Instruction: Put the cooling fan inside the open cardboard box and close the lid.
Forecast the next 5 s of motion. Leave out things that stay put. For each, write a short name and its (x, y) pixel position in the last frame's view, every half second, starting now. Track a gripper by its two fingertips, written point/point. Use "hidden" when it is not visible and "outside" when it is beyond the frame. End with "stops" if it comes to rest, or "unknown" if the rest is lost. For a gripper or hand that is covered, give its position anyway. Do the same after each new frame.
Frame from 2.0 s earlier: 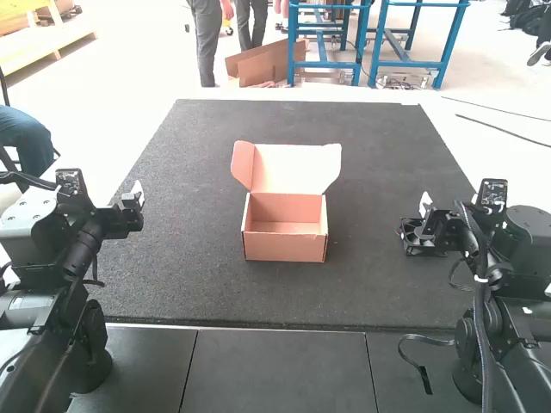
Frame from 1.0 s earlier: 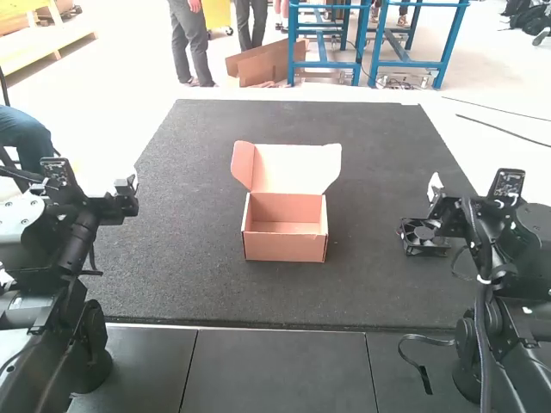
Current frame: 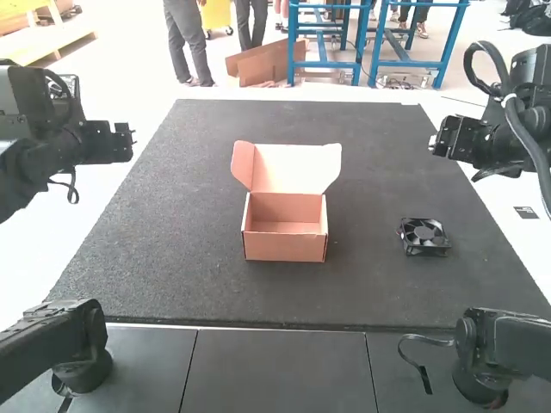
black cooling fan: (424, 237) (424, 237) (424, 237) (425, 236) (426, 236) (427, 235) (427, 227) (419, 187) (351, 160) (294, 189) (283, 197)
robot's left gripper: (79, 134)/(130, 135) (69, 134)/(121, 143) (76, 133)/(127, 140) (80, 131)/(131, 136) (81, 132)/(131, 135) (81, 132)/(131, 136) (81, 136)/(131, 139) (85, 144)/(134, 147) (100, 155)/(147, 159) (108, 155)/(154, 160) (106, 155)/(153, 157)
robot's right gripper: (432, 148)/(478, 157) (446, 194)/(492, 196) (455, 213)/(498, 215) (447, 218)/(487, 221) (441, 228)/(479, 232) (438, 236)/(475, 240) (443, 239)/(443, 239) (453, 179)/(453, 179) (375, 167)/(375, 167) (319, 194)/(319, 194) (304, 200)/(304, 200)

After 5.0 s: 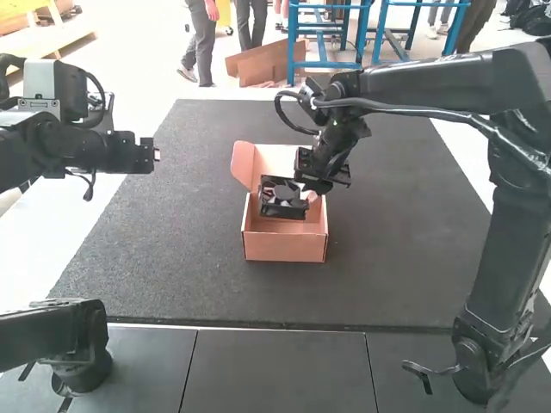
black cooling fan: (283, 197) (285, 214) (281, 231) stops
robot's left gripper: (106, 155)/(153, 157) (106, 155)/(153, 156) (110, 150)/(156, 150) (150, 155)/(192, 158) (169, 154)/(208, 157) (184, 149)/(221, 151) (217, 144)/(252, 149) (176, 128)/(216, 130) (183, 133)/(222, 139) (187, 140)/(226, 147) (167, 148)/(206, 154)
robot's right gripper: (304, 200)/(304, 200) (307, 213)/(307, 213) (275, 187)/(306, 193) (307, 139)/(344, 143) (323, 138)/(357, 138) (315, 141)/(347, 141) (319, 144)/(340, 145) (322, 148)/(341, 149) (320, 143)/(340, 145) (321, 141)/(340, 143) (327, 142)/(347, 144)

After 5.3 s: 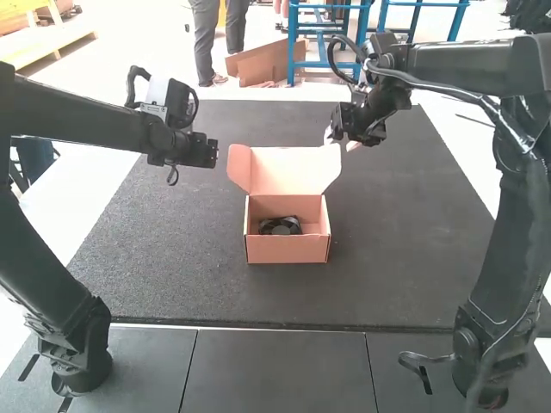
cardboard box with hinged lid: (286, 205) (288, 204) (289, 204) (289, 203) (289, 202) (288, 204) (287, 208) (287, 217) stops
robot's left gripper: (170, 148)/(209, 154) (213, 156)/(248, 162) (215, 158)/(250, 162) (214, 160)/(249, 165) (212, 160)/(248, 165) (213, 164)/(249, 170) (214, 172)/(250, 180) (208, 188)/(243, 196) (185, 182)/(223, 192) (181, 126)/(223, 135) (215, 137)/(254, 150)
robot's right gripper: (327, 143)/(347, 146) (327, 146)/(346, 149) (332, 147)/(336, 148) (334, 148)/(334, 148) (327, 156)/(327, 156) (325, 171)/(325, 171) (327, 182)/(327, 182) (325, 208)/(325, 208) (310, 197)/(344, 201) (338, 126)/(374, 125) (396, 129)/(439, 130)

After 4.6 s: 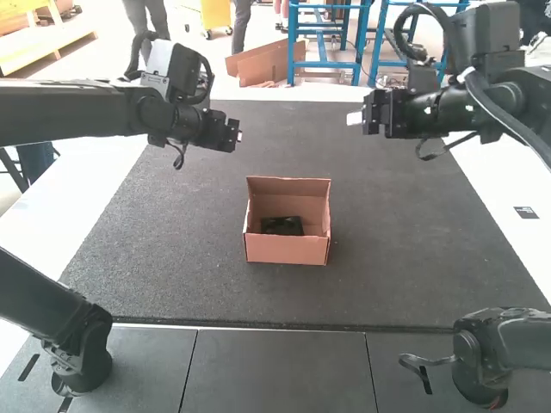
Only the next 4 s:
robot's left gripper: (192, 126)/(233, 135) (219, 145)/(257, 158) (228, 183)/(263, 200) (223, 204)/(257, 222) (216, 76)/(261, 87) (170, 96)/(216, 110) (147, 127)/(195, 143) (149, 153)/(196, 172) (129, 180)/(175, 187)
robot's right gripper: (351, 123)/(390, 120) (396, 127)/(439, 129) (390, 128)/(431, 131) (388, 130)/(429, 134) (388, 119)/(428, 124) (392, 109)/(433, 113) (404, 134)/(449, 133) (409, 176)/(454, 171) (418, 197)/(464, 193)

